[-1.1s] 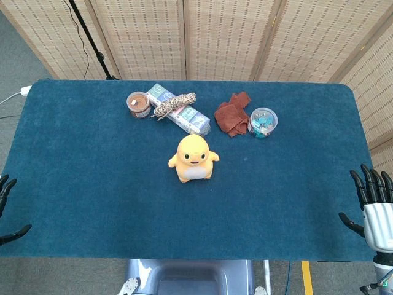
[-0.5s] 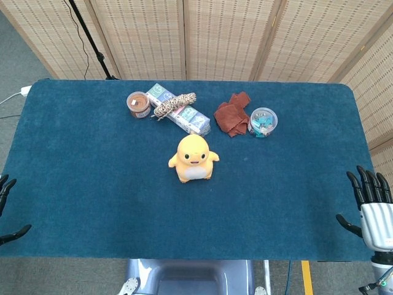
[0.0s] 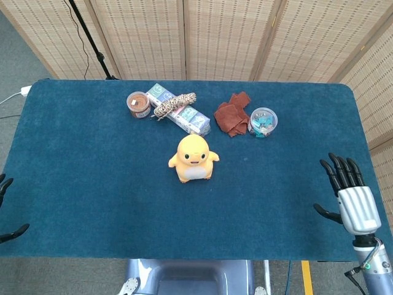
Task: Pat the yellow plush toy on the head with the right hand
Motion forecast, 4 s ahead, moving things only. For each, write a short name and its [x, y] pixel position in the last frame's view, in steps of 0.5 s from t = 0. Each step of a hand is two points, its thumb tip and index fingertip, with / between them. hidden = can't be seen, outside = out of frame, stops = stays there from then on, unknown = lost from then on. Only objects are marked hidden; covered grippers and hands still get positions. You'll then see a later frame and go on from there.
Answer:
right robot hand: [314, 205]/[321, 160] [265, 182]/[261, 134] [220, 172]/[208, 123] [194, 168]/[180, 122] [183, 165]/[173, 121] [182, 165]/[174, 124] [185, 167]/[177, 129] [185, 168]/[178, 129] [184, 167]/[177, 123]

